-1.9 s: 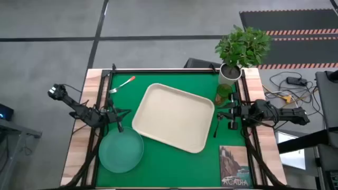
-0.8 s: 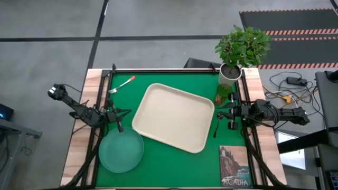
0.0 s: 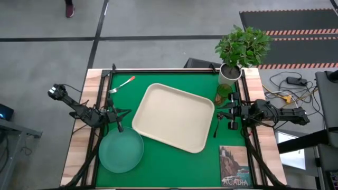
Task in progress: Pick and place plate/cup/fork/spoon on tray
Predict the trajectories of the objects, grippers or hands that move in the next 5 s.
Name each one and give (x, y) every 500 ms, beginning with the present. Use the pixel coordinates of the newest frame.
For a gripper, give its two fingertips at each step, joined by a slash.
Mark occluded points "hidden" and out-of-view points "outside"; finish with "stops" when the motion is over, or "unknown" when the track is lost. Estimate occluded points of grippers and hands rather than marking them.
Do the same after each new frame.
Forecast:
robot's left gripper: (132, 111)/(132, 111) (132, 111)/(132, 111) (129, 111)/(129, 111) (113, 97)/(113, 97) (110, 95)/(110, 95) (125, 87)/(125, 87) (132, 74)/(132, 74) (160, 79)/(160, 79) (137, 84)/(137, 84) (124, 84)/(124, 84) (123, 82)/(125, 84)
robot's right gripper: (219, 112)/(219, 110) (219, 112)/(219, 110) (220, 107)/(219, 105) (233, 98)/(233, 95) (237, 93)/(237, 91) (232, 91)/(232, 89) (231, 88)/(232, 85) stops

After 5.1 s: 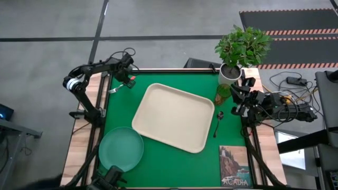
fork with orange-tipped handle: (122, 85) (122, 85) (122, 85) (122, 85) (122, 85) (122, 85) (123, 86) (128, 83) (138, 90) (149, 105) (156, 113)
robot's left gripper: (123, 81)/(126, 84) (124, 81)/(127, 83) (126, 82)/(127, 83) (125, 86)/(127, 87) (121, 84)/(124, 85) (122, 85)/(124, 85) (124, 86)/(125, 86) (127, 81)/(127, 81) (148, 97)/(148, 97) (161, 112)/(161, 112) (157, 112)/(157, 112)

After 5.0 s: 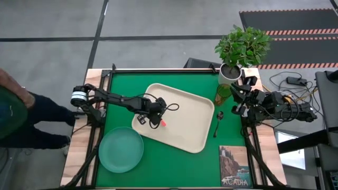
robot's left gripper: (157, 112)/(157, 113) (158, 106)/(157, 107) (154, 108)/(154, 109) (151, 111)/(151, 111) (151, 110)/(151, 110) (158, 108)/(158, 108) (164, 108)/(164, 108) (161, 113)/(161, 113) (152, 113)/(152, 113) (147, 109)/(147, 109) (150, 104)/(150, 104)

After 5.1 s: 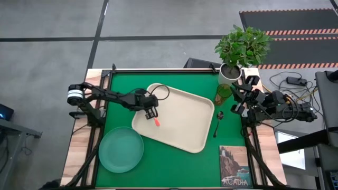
robot's left gripper: (151, 103)/(151, 103) (154, 106)/(154, 106) (148, 106)/(148, 106) (153, 102)/(153, 102) (147, 102)/(147, 102) (155, 100)/(155, 100) (159, 112)/(159, 112) (154, 116)/(154, 116) (149, 115)/(149, 115) (149, 116)/(149, 116) (145, 117)/(145, 117)

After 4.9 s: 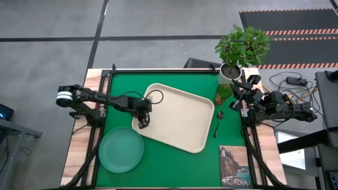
teal plate: (121, 150) (121, 150) (121, 150) (121, 150) (121, 150) (121, 151) (142, 148) (171, 121) (172, 119) (172, 117) (171, 116)
robot's left gripper: (146, 117)/(146, 117) (145, 115)/(145, 115) (126, 131)/(126, 131) (122, 129)/(122, 132) (119, 126)/(120, 131) (120, 130)/(120, 130) (133, 128)/(133, 128) (155, 105)/(155, 105) stops

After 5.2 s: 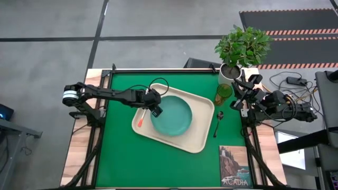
robot's left gripper: (154, 102)/(156, 104) (164, 109)/(165, 111) (160, 109)/(162, 111) (164, 100)/(165, 103) (160, 96)/(160, 99) (152, 91)/(153, 95) stops
robot's right gripper: (232, 82)/(234, 80) (232, 82)/(234, 80) (232, 82)/(234, 80) (230, 90)/(230, 88) (212, 108)/(211, 107) (210, 129)/(211, 128) (217, 127)/(219, 127) (215, 127)/(218, 127) (213, 127)/(218, 126) (214, 127)/(216, 127) (218, 124)/(218, 124)

